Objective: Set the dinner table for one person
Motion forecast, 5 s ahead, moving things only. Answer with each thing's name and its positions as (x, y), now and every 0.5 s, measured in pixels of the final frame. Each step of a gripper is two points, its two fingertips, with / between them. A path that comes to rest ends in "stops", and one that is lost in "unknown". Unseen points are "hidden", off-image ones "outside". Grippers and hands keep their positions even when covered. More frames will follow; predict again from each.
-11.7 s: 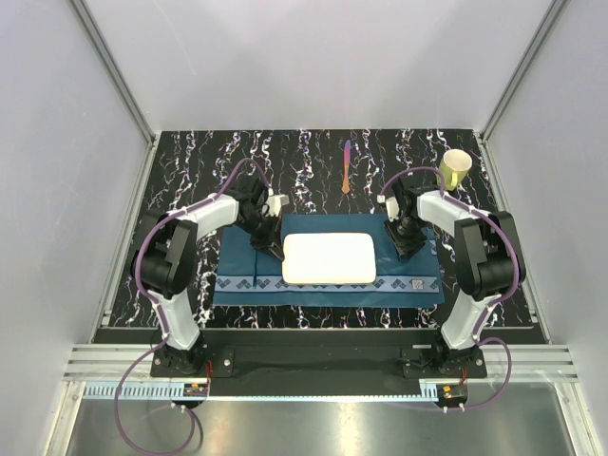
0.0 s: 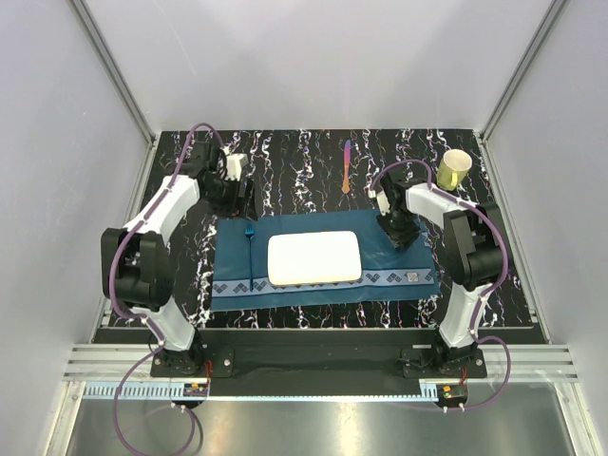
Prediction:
robot's left gripper: (233, 217)/(256, 219) (232, 228)/(256, 230) (234, 235)/(258, 235) (234, 234)/(259, 234) (233, 236)/(258, 235) (233, 234)/(258, 233) (233, 233)/(258, 232) (233, 232)/(258, 231) (233, 227)/(259, 226) stops
robot's right gripper: (398, 255)/(405, 251) (396, 259)/(405, 254) (385, 237)/(394, 232) (395, 241)/(404, 233) stops

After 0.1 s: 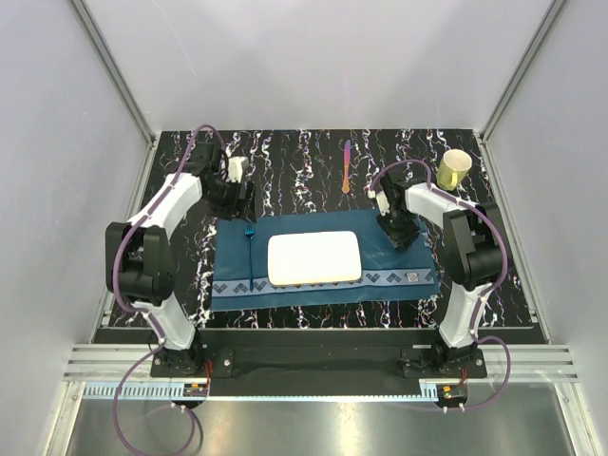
robot's left gripper: (232, 219)/(255, 222) (233, 229)/(257, 231) (234, 234)/(258, 234) (234, 236)/(258, 236) (233, 236)/(258, 235) (233, 233)/(258, 232) (233, 233)/(259, 231) (233, 232)/(258, 231) (233, 226)/(259, 226) stops
robot's right gripper: (398, 254)/(405, 251) (394, 264)/(404, 259) (387, 237)/(396, 231) (397, 241)/(406, 233) stops

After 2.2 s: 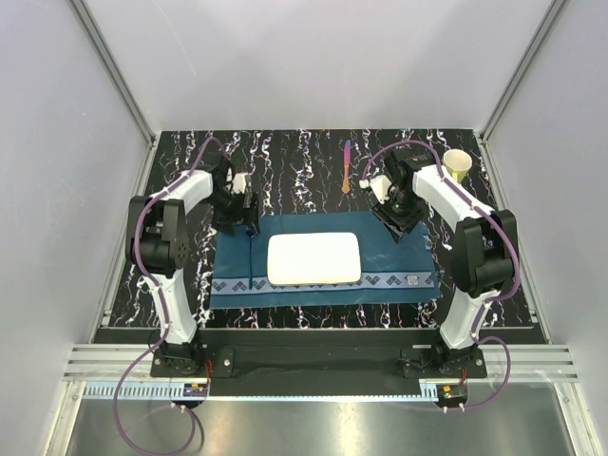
robot's left gripper: (233, 235)/(258, 233) (233, 233)/(258, 232) (233, 233)/(258, 231) (233, 228)/(259, 228) (233, 226)/(258, 225) (233, 225)/(259, 224) (230, 214)/(256, 216) (233, 222)/(258, 222) (233, 227)/(258, 226) (232, 221)/(257, 220) (230, 215)/(256, 215)

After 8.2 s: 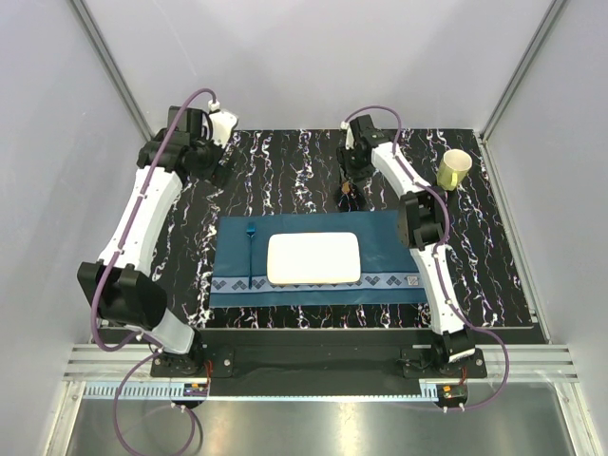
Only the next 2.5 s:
robot's right gripper: (341, 184)/(353, 182) (343, 187)/(349, 186) (347, 187)/(348, 186) (348, 186)/(349, 186) (353, 190)/(354, 190) (347, 179)/(357, 175)

